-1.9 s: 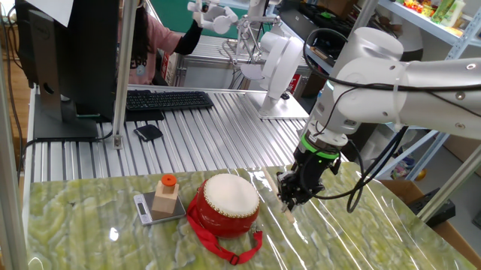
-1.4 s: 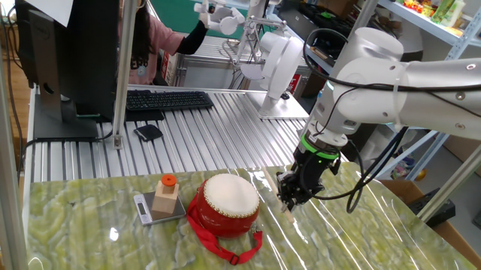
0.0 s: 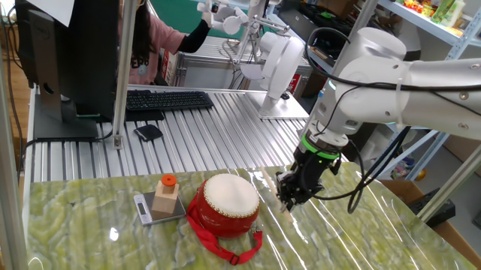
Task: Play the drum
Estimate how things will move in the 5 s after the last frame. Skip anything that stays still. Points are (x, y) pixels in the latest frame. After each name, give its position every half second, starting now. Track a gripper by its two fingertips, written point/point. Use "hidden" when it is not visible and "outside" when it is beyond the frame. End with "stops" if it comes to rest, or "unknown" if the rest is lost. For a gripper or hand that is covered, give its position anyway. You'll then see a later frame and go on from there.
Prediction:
wooden drumstick: (277, 195) (272, 195) (263, 195) (253, 195) (251, 195) stops
gripper: (278, 210)/(282, 211) (273, 212)/(278, 213) (262, 213)/(266, 214) (255, 211)/(259, 212) (253, 211)/(258, 211) (250, 211)/(255, 212) stops

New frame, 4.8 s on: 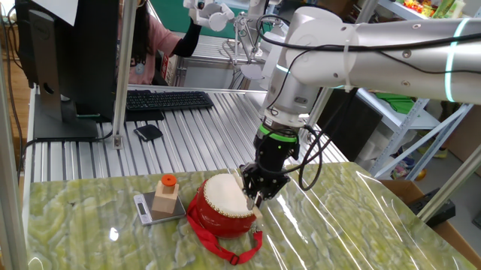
wooden drumstick: (247, 195) (247, 199) (247, 205) (250, 204) (251, 205) (257, 206) (265, 206) (267, 205) (269, 201) (273, 197) (279, 192)
gripper: (249, 210)/(253, 210) (248, 217)/(252, 217) (247, 224)/(251, 224) (249, 221)/(254, 222) (249, 220)/(254, 221) (259, 221)/(264, 222) (263, 222)/(268, 223) (266, 220)/(271, 221) (268, 218)/(273, 219) (272, 214)/(277, 214) (278, 210)/(283, 211)

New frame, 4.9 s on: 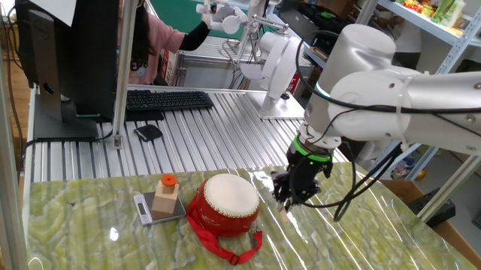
wooden drumstick: (278, 193) (284, 190) (289, 187) (294, 186) stops
gripper: (277, 211)/(282, 211) (285, 204)/(290, 205) stops

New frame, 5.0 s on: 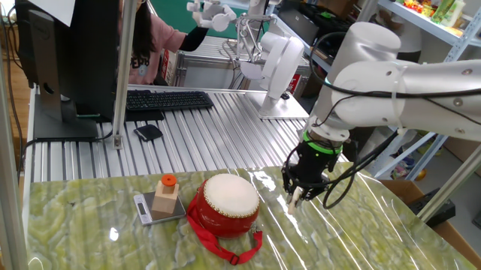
wooden drumstick: (297, 186) (297, 186) (299, 185) (302, 184) (316, 184) (324, 190) (315, 191) (318, 196) (321, 201) (318, 206) (314, 211)
gripper: (288, 204)/(293, 205) (288, 204)/(293, 206) (288, 204)/(293, 205) (294, 203)/(299, 205) (308, 204)/(312, 206) (314, 208)/(318, 209) (306, 209)/(310, 211) (308, 213)/(312, 214) (312, 218)/(316, 220) (310, 221)/(315, 222) (306, 225)/(310, 227)

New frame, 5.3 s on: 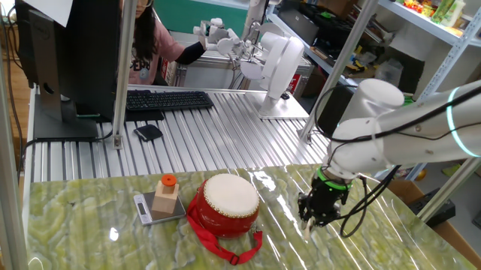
wooden drumstick: (311, 214) (310, 216) (309, 217) (308, 219) (306, 221) (304, 223) stops
gripper: (304, 228)/(308, 230) (303, 230)/(307, 232) (302, 232)/(306, 233) (301, 233)/(305, 234) (300, 235)/(304, 236) (299, 236)/(303, 238) stops

